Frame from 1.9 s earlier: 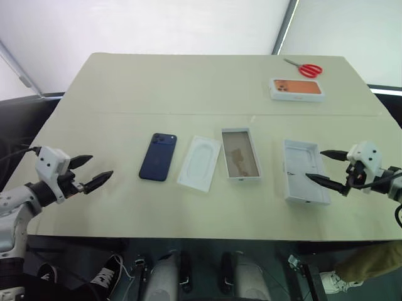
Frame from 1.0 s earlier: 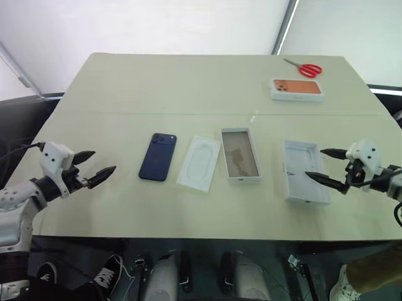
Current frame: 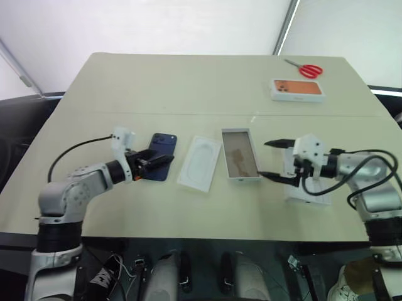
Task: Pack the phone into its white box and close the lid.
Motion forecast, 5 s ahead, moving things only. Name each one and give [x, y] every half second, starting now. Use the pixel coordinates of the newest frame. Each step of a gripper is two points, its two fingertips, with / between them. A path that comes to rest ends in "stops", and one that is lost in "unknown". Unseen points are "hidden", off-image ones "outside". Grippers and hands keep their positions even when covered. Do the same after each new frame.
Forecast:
white insert tray: [200, 163] [200, 163] [201, 163] [205, 160] [198, 147] [197, 140] [203, 132] [206, 136] [215, 150] [218, 154] [218, 155]
white box base: [241, 154] [241, 154] [241, 154] [241, 154] [242, 155] [238, 156] [223, 157] [218, 157] stops
left gripper: [158, 151]/[175, 157] [178, 157]/[192, 160] [191, 162]/[202, 162] [192, 162]/[195, 161] [185, 150]/[187, 149] [184, 144]/[186, 142] [190, 137]/[192, 136] [193, 140]/[195, 139] [202, 153]/[204, 152] [204, 150]/[214, 147] [184, 142]/[196, 144]
right gripper: [264, 144]/[257, 172] [257, 146]/[250, 174] [254, 147]/[245, 174] [252, 148]/[243, 175] [244, 155]/[239, 183] [237, 172]/[234, 184] [219, 174]/[217, 183] [236, 157]/[234, 182] [254, 151]/[249, 175] [251, 150]/[246, 174] [231, 136]/[229, 144]

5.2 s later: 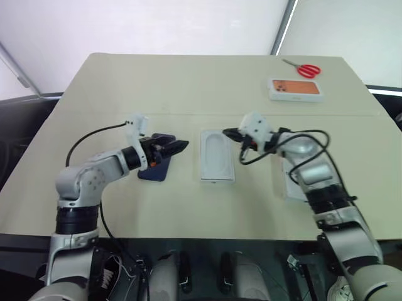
white insert tray: [217, 155] [217, 156] [215, 156] [214, 156] [213, 156] [209, 157] stops
white box base: [218, 157] [217, 157] [215, 157] [214, 157] [213, 158] [209, 159] stops
left gripper: [176, 139]/[189, 142] [172, 137]/[186, 143] [165, 137]/[179, 142] [137, 144]/[151, 147] [136, 152]/[147, 152] [141, 156]/[153, 153] [151, 156]/[163, 152] [157, 160]/[164, 157] [161, 163]/[164, 161] [162, 163]/[165, 161] [159, 156]/[162, 154]
right gripper: [223, 130]/[222, 132] [211, 146]/[211, 148] [205, 153]/[204, 155] [190, 141]/[189, 143] [174, 147]/[174, 149] [170, 160]/[169, 162] [170, 161]/[170, 163] [171, 161]/[170, 163] [171, 153]/[169, 158] [171, 135]/[165, 146] [193, 154]/[189, 173]

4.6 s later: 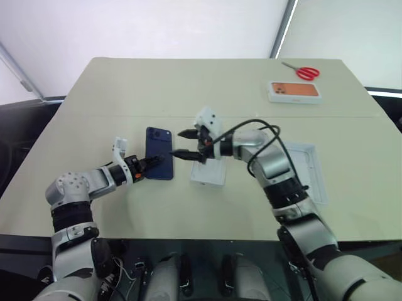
dark blue phone: [159, 153] [158, 149] [160, 147] [165, 146] [177, 138] [198, 131] [204, 133] [217, 142] [231, 153] [235, 157] [241, 159]
white insert tray: [209, 158] [209, 158] [208, 157] [210, 157] [228, 162] [234, 162] [234, 162] [235, 162] [235, 162] [235, 162] [238, 160]
white box base: [209, 159] [209, 159] [208, 158] [210, 158] [228, 163] [234, 164] stops
left gripper: [161, 160]/[164, 157] [159, 155]/[162, 153] [160, 154]/[163, 152] [166, 153]/[170, 150] [180, 146]/[183, 143] [200, 138]/[203, 136] [206, 139]/[209, 137] [219, 148]/[222, 146] [232, 157]/[237, 155] [234, 158]/[243, 155] [237, 154]/[249, 148]
right gripper: [177, 134]/[169, 153] [197, 159]/[194, 178] [205, 172]/[203, 185] [207, 175]/[206, 183] [228, 181]/[227, 190] [232, 181]/[231, 190] [233, 177]/[230, 195] [249, 163]/[243, 186] [267, 150]/[258, 172] [267, 149]/[258, 170] [266, 146]/[257, 167]

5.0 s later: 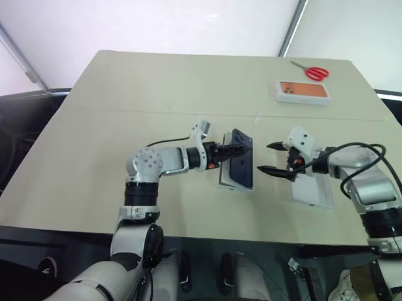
dark blue phone: [241, 159] [239, 161] [237, 162] [237, 162] [237, 162] [237, 162] [237, 162] [237, 162] [237, 162] [238, 162] [252, 163]
white box base: [236, 164] [236, 164] [236, 164] [236, 164] [236, 164] [236, 164] [236, 164] [236, 164] [236, 164] [237, 164] [252, 165]
left gripper: [237, 154]/[249, 148] [213, 149]/[224, 145] [203, 149]/[211, 147] [213, 159]/[216, 158] [214, 161]/[216, 159] [213, 161]/[216, 160] [213, 161]/[215, 160] [213, 161]/[216, 160] [214, 163]/[216, 162] [218, 164]/[220, 163] [231, 165]/[234, 165]
right gripper: [266, 146]/[257, 167] [262, 150]/[256, 164] [259, 153]/[256, 161] [258, 156]/[257, 159] [239, 156]/[239, 157] [215, 158]/[214, 159] [216, 161]/[215, 163] [219, 161]/[219, 163] [236, 154]/[235, 156] [251, 161]/[251, 163] [267, 164]/[267, 165]

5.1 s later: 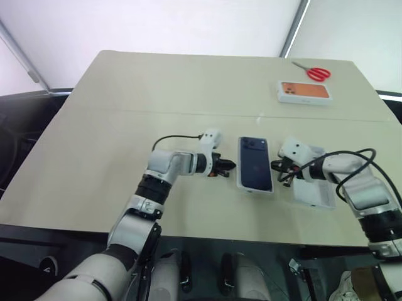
dark blue phone: [256, 164] [273, 166] [273, 166] [273, 166] [273, 166] [273, 166] [273, 166] [273, 166] [271, 165] stops
white box base: [255, 166] [273, 168] [273, 168] [273, 168] [273, 168] [273, 168] [273, 168] [273, 168] [270, 167] stops
white lid with blue phone picture: [312, 177] [323, 180] [328, 181] [335, 182] [339, 182] [340, 182] [340, 182] [337, 182] [320, 158] [286, 112] [247, 135]
left gripper: [234, 166]/[237, 165] [251, 167]/[254, 167] [230, 159]/[232, 158] [217, 150]/[219, 150] [206, 144]/[213, 154] [201, 141]/[208, 163] [203, 146]/[206, 173] [204, 146]/[209, 174] [204, 145]/[210, 171] [202, 141]/[209, 165] [202, 139]/[206, 150]
right gripper: [271, 164]/[270, 166] [288, 166]/[288, 167] [291, 170]/[290, 172] [297, 175]/[296, 177] [309, 164]/[299, 175] [324, 165]/[305, 177] [324, 182]/[305, 186] [315, 184]/[309, 186] [302, 161]/[299, 162] [277, 116]/[274, 117] [242, 135]/[240, 135]

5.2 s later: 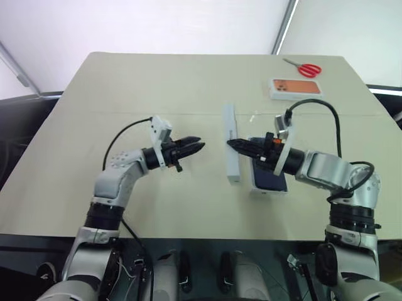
white lid with blue phone picture: [232, 144] [240, 152] [246, 156] [257, 157] [261, 156] [263, 162] [263, 163] [264, 164] [269, 163] [275, 163] [275, 164]
left gripper: [202, 139]/[205, 144] [231, 145]/[232, 147] [237, 147]/[239, 149] [251, 145]/[253, 147] [254, 150]/[256, 151] [263, 147]/[265, 148] [250, 156]/[252, 157] [238, 165]/[240, 166] [244, 159]/[246, 161] [251, 156]/[253, 157] [252, 156]/[254, 157]
right gripper: [229, 143]/[226, 142] [236, 150]/[234, 149] [256, 142]/[256, 135] [285, 145]/[283, 146] [288, 144]/[287, 145] [296, 135]/[295, 137] [287, 142]/[285, 144] [278, 150]/[277, 151] [285, 154]/[283, 156] [292, 159]/[291, 161] [293, 161]/[292, 163]

